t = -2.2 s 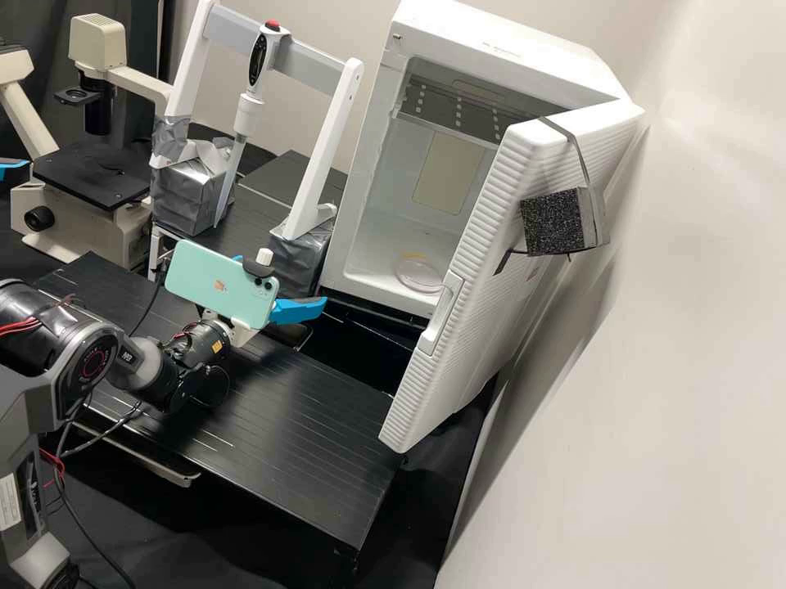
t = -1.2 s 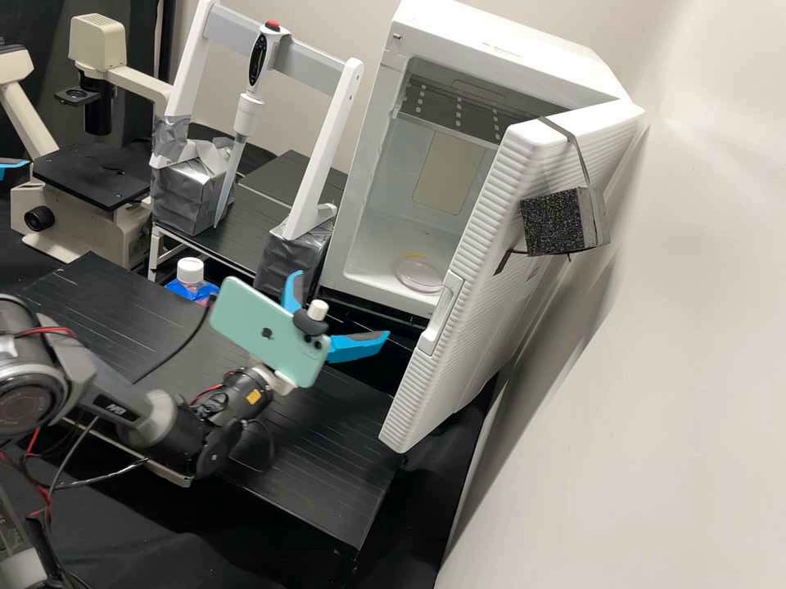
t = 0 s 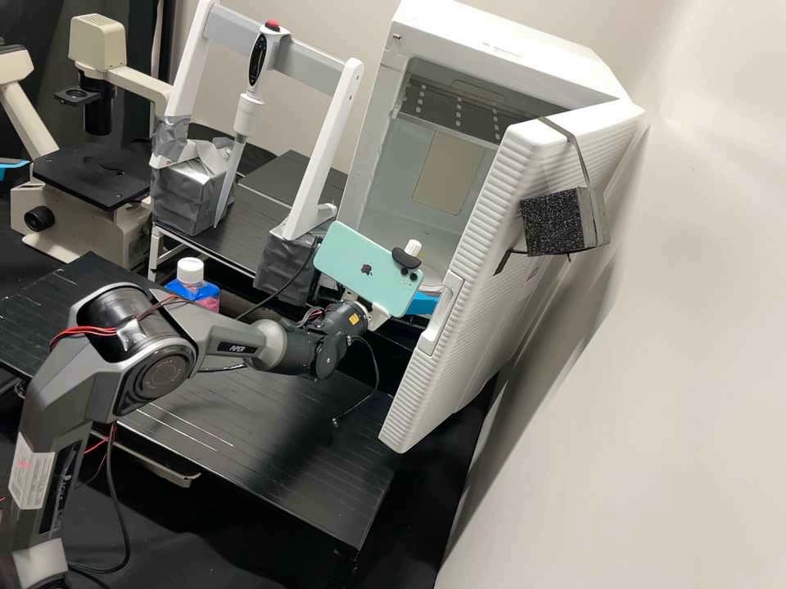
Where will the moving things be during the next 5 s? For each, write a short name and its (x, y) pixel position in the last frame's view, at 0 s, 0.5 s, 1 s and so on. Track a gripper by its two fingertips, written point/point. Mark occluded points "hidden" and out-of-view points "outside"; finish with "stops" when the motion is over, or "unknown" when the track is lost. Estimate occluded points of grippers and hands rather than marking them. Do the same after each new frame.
clear petri dish: (419, 272) (419, 272) (419, 272) (419, 272) (419, 272) (419, 272) (419, 272) (418, 275) (416, 280) (414, 286) (403, 285)
robot's right gripper: (453, 298)/(376, 245) (462, 303)/(387, 254) (461, 297)/(384, 253) (461, 290)/(384, 246) (441, 278)/(400, 255) (439, 280)/(399, 258) (439, 281)/(399, 259) (438, 281)/(398, 259) (438, 288)/(398, 263) (441, 299)/(400, 274) (434, 300)/(391, 272)

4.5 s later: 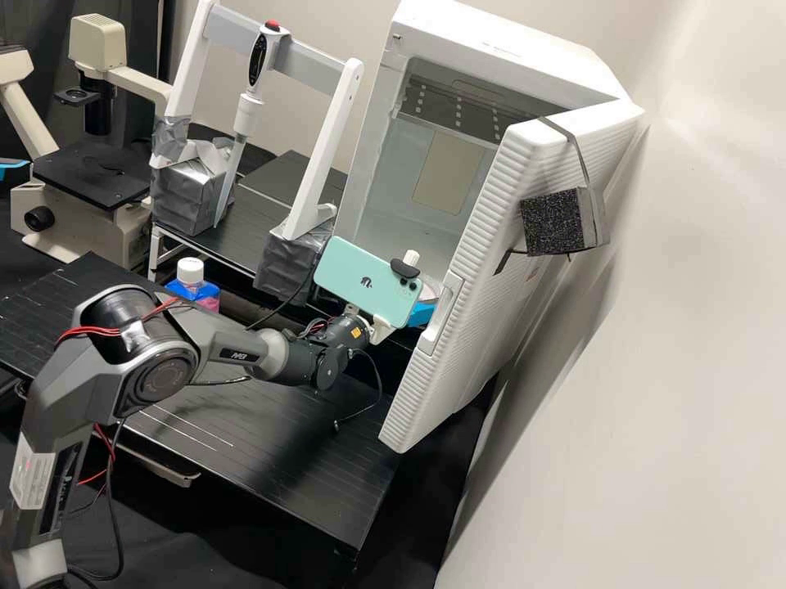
clear petri dish: (414, 286) (403, 285) (370, 287) (333, 290) (292, 303) (226, 274) (159, 230) (119, 198) hidden hidden hidden
robot's right gripper: (441, 299)/(400, 274) (434, 300)/(391, 272) (402, 307)/(357, 276) (363, 301)/(315, 274) (326, 312)/(275, 292) (274, 291)/(218, 277) (181, 233)/(117, 228) (142, 172)/(77, 170) (129, 146)/(69, 149) (113, 137)/(56, 143) (109, 140)/(55, 146)

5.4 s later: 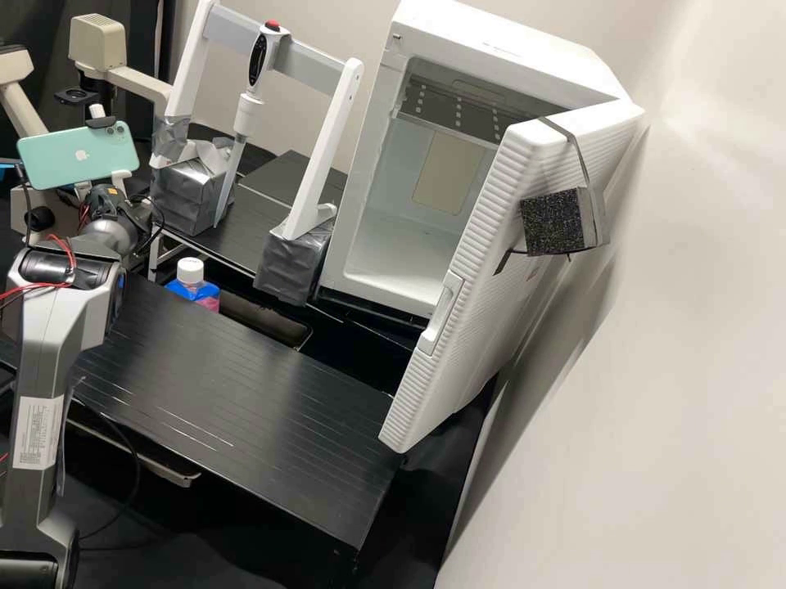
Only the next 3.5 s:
robot's right gripper: (116, 149)/(65, 155) (121, 151)/(70, 155) (130, 156)/(80, 155) (124, 155)/(74, 154) (147, 157)/(52, 154) (150, 159)/(55, 155) (157, 161)/(56, 161) (149, 146)/(36, 152)

